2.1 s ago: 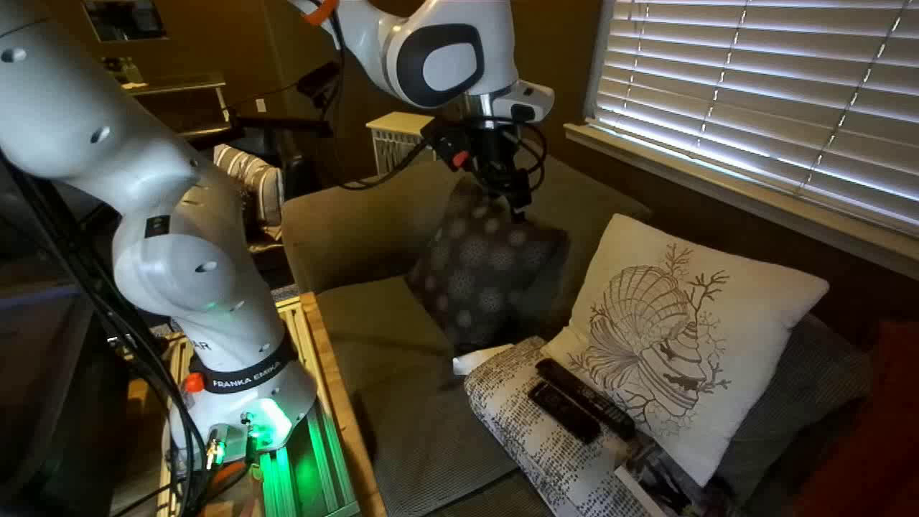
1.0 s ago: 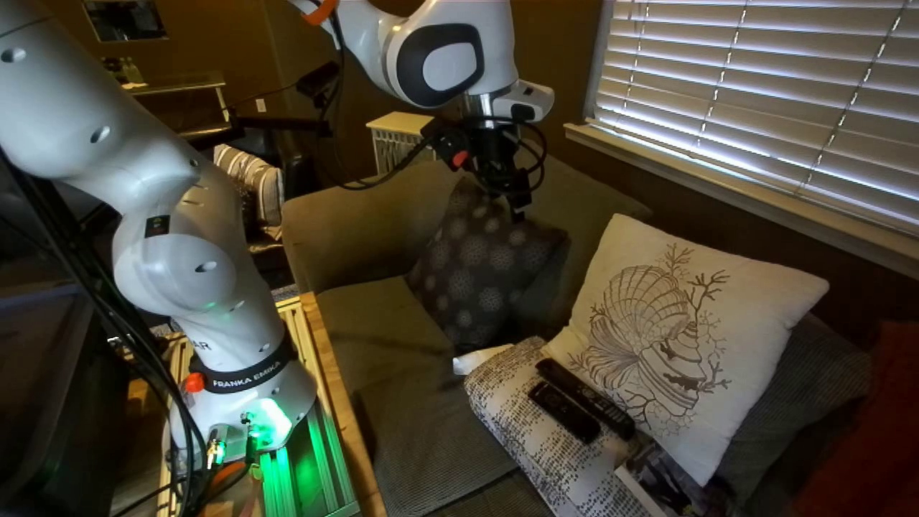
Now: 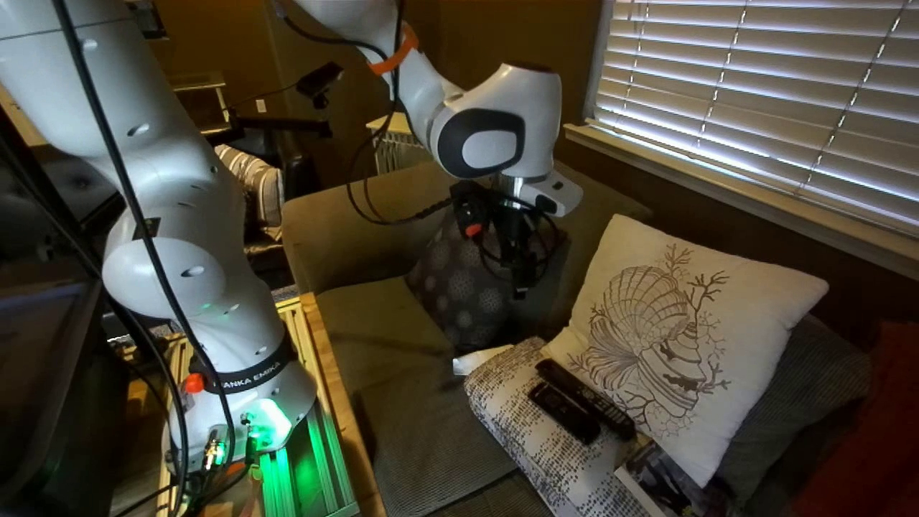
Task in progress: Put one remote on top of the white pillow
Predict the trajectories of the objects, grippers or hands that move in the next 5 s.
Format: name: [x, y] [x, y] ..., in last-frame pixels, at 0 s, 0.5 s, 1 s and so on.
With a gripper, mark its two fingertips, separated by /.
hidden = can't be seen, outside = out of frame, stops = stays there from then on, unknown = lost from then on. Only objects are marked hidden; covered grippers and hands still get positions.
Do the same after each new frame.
gripper: [520, 297]/[508, 267] [540, 321]/[530, 289] [547, 357]/[540, 323] [559, 385]/[555, 349] [563, 406]/[564, 369] [560, 416]/[566, 379] [559, 419]/[567, 382] [559, 435]/[568, 399] stops

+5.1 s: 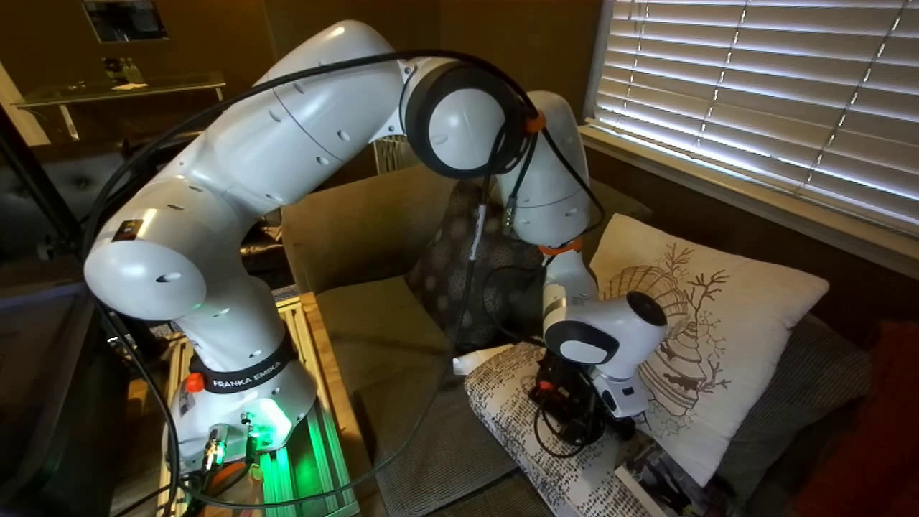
short black remote: [564, 412] [564, 412] [560, 412] [561, 408] [564, 395] [579, 360] [597, 303] [603, 260] [604, 259] [622, 230] [645, 194]
gripper: [563, 436]/[571, 403] [556, 430]/[564, 400] [557, 425]/[562, 404] [558, 424]/[563, 402] [560, 414]/[562, 392] [581, 379]/[575, 359] [607, 317]/[593, 303] [612, 271]/[596, 260] [612, 273]/[596, 262] [643, 233]/[622, 229] [663, 196]/[638, 198]

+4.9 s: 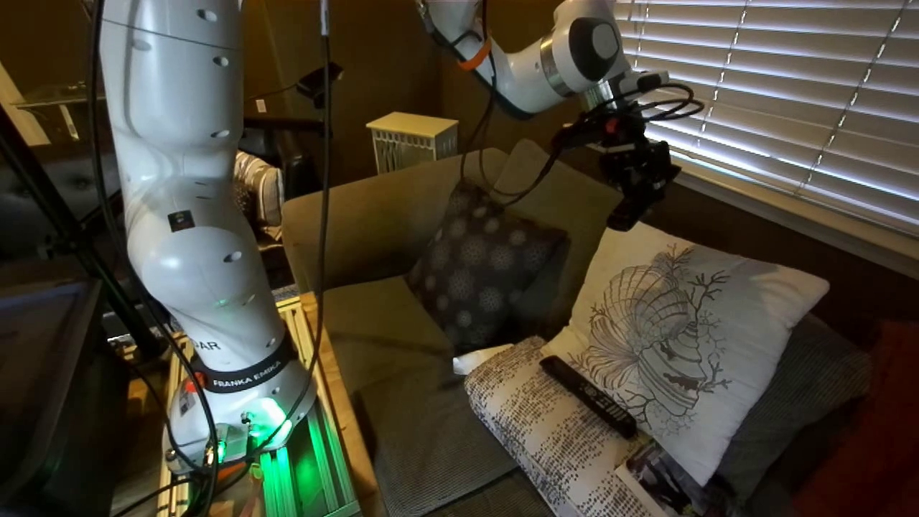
short black remote: [642, 197] [662, 178] [663, 189] [662, 202] [656, 210] [654, 216] [656, 222] [658, 225] stops
gripper: [660, 199]/[636, 200] [684, 179]/[655, 186] [691, 187]/[660, 194] [688, 204]/[657, 207] [676, 217]/[648, 217] [675, 219]/[648, 218] [676, 224]/[650, 222] [676, 233]/[649, 231] [683, 231]/[643, 228] [684, 228]/[644, 225] [693, 209]/[653, 204]

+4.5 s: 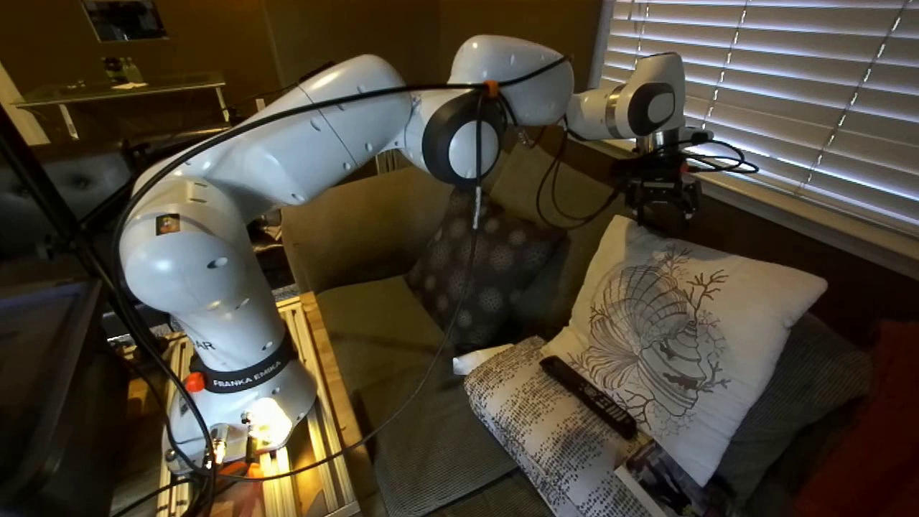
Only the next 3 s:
gripper: [684, 228]/[644, 225] [694, 208]/[654, 203] [708, 199]/[667, 193] [712, 201]/[670, 194] [710, 207]/[667, 198] [687, 214]/[646, 203] [663, 223]/[625, 209]

